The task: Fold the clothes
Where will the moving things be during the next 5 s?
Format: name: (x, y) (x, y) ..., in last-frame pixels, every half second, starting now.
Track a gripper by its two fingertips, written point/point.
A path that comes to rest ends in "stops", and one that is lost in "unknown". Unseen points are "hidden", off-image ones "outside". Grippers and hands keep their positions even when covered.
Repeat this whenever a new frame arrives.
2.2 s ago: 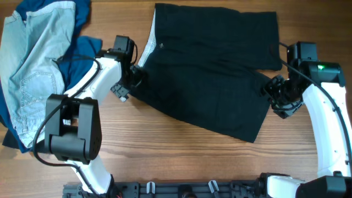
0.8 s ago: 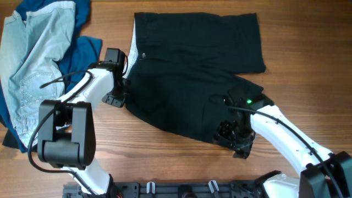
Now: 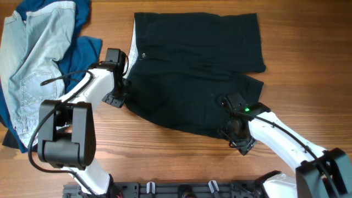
black shorts: (194, 73) (194, 71) (194, 73) (194, 73) (193, 70) (193, 66) (194, 69) (193, 67) (187, 65) (184, 64) (184, 64)
robot's left gripper: (122, 99)/(122, 99) (122, 99)/(122, 99) (122, 98)/(122, 98) (122, 98)/(122, 97) (120, 93)/(120, 93) (115, 77)/(115, 77) (113, 89)/(113, 89) (123, 81)/(124, 81) (117, 66)/(117, 66) (106, 65)/(127, 51) (119, 64)/(141, 54)
robot's right gripper: (225, 134)/(239, 147) (232, 124)/(247, 138) (230, 125)/(246, 139) (225, 134)/(238, 146) (242, 120)/(242, 120) (270, 87)/(270, 87) (276, 82)/(276, 82) (256, 47)/(256, 48) (227, 33)/(227, 33) (214, 31)/(235, 36) (218, 30)/(223, 30)

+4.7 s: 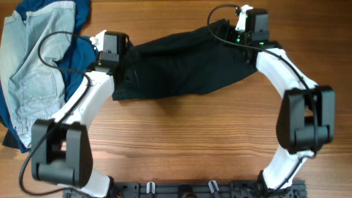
black shorts: (184, 64) (184, 64) (184, 64) (183, 64) (183, 65) (181, 65) (192, 68) (203, 71) (205, 71) (208, 71) (190, 70)
robot's left gripper: (109, 64)/(131, 50) (125, 65)/(144, 56) (127, 56)/(148, 47) (125, 65)/(146, 56) (115, 80)/(139, 71) (113, 65)/(137, 57) (115, 70)/(138, 62) (118, 79)/(141, 71) (127, 83)/(148, 77) (144, 81)/(148, 80) (127, 74)/(127, 74)
robot's right gripper: (215, 28)/(237, 32) (208, 39)/(208, 39) (198, 38)/(198, 38) (223, 42)/(223, 42) (219, 55)/(234, 59) (217, 67)/(232, 72) (244, 73)/(257, 82) (240, 67)/(254, 76) (241, 62)/(255, 69) (241, 60)/(255, 68) (254, 41)/(255, 42)

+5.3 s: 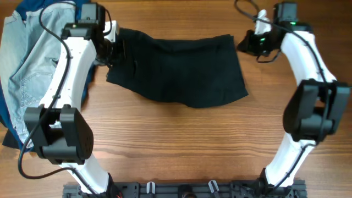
black shorts: (179, 69) (168, 63) (169, 64) (182, 63) (193, 63) (195, 67) (195, 67) (195, 67) (193, 66) (193, 62) (231, 53)
robot's left gripper: (123, 58)/(123, 58) (118, 45)/(118, 45) (120, 48)/(120, 48) (154, 39)/(154, 39) (194, 48)/(195, 48) (181, 49)/(205, 48) (158, 54)/(182, 52) (98, 54)/(121, 44) (93, 56)/(116, 45) stops
robot's right gripper: (237, 48)/(238, 48) (223, 66)/(223, 66) (221, 67)/(221, 67) (222, 67)/(222, 67) (222, 67)/(222, 67) (224, 64)/(225, 64) (237, 47)/(248, 56) (211, 64)/(232, 71) (213, 70)/(228, 75) (206, 68)/(207, 68) (230, 44)/(231, 44)

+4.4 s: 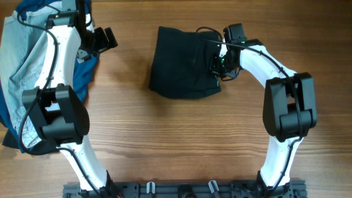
black shorts: (186, 63) (223, 55) (261, 46) (298, 37) (293, 33) (290, 32) (291, 35) stops
robot's right gripper: (210, 71)/(210, 71) (220, 53)/(221, 53) (279, 29)/(279, 29) (320, 35)/(321, 35) (300, 41)/(300, 42) (294, 34)/(298, 49) (316, 23)/(331, 44) (299, 44)/(320, 57) (302, 44)/(325, 56) (316, 12)/(345, 18) (273, 56)/(292, 65)

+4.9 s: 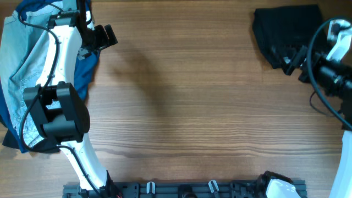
robot's left gripper: (93, 52)/(116, 42) (93, 52)/(116, 42) (93, 52)/(116, 42) (93, 52)/(116, 42) (93, 52)/(116, 42) (93, 52)/(116, 42) (93, 52)/(116, 42) (93, 53)/(116, 42) (75, 19)/(104, 10) (52, 18)/(89, 13) (71, 73)/(105, 73)
robot's right gripper: (274, 52)/(295, 57) (276, 61)/(298, 72) (248, 75)/(281, 61) (237, 107)/(266, 98) (239, 107)/(269, 99) stops

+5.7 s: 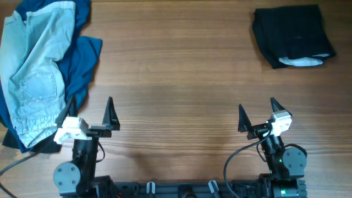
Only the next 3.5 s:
robot's left gripper: (75, 95)/(109, 96) (80, 97)/(112, 99) (89, 102)/(118, 103) (92, 104)/(121, 105) stops

